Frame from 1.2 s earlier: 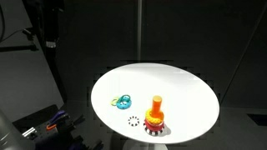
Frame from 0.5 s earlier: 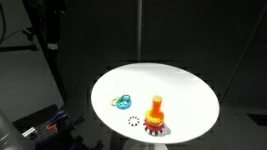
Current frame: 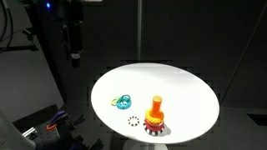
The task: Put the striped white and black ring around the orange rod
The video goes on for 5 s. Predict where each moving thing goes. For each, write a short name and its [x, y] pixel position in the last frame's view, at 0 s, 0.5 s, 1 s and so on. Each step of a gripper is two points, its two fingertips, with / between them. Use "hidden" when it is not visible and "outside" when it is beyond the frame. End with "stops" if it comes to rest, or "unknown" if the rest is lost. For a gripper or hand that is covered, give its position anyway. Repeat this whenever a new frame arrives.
gripper: [74, 68]/[70, 61] [101, 79]/[93, 71] [114, 93]/[105, 83] [115, 103]/[107, 91] [115, 104]/[107, 92] [119, 115]/[111, 102] [128, 122]/[120, 109] [136, 124]/[128, 112] [140, 125]/[131, 114] [138, 124]/[130, 113] [137, 126]/[130, 114]

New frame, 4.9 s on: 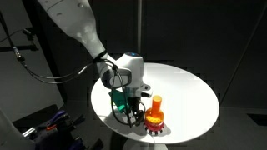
black and white striped ring: [133, 121] [134, 122] [134, 121] [136, 115] [139, 104] [144, 94] [150, 91] [153, 95] [154, 98] [155, 102] [154, 113]
gripper: [137, 125]/[129, 114] [137, 128]/[130, 117] [137, 125]/[131, 117] [140, 120]/[135, 113] [142, 109]/[137, 101] [147, 97]/[142, 90] [154, 96]/[149, 88] [158, 100]/[153, 92] [159, 103]/[153, 95] [158, 105]/[153, 96] [156, 108]/[151, 96]

